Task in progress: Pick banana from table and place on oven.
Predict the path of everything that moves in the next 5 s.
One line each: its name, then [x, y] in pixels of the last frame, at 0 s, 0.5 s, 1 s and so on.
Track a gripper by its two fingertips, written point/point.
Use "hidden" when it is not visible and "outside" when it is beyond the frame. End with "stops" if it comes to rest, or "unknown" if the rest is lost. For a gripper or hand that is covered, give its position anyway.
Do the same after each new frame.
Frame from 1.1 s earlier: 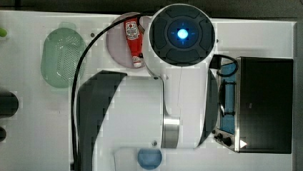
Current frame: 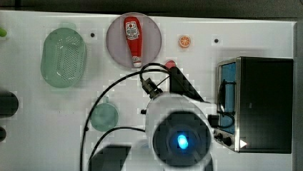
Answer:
gripper: [173, 114]/[154, 89] [172, 107]/[159, 88] [176, 108]/[164, 91] [171, 113]/[161, 99] [170, 110]/[166, 103] [171, 100]/[167, 92] [181, 96]/[175, 86] [214, 88]/[206, 78] [270, 112]/[264, 102] [270, 119]/[263, 110] [273, 116]/[261, 102]

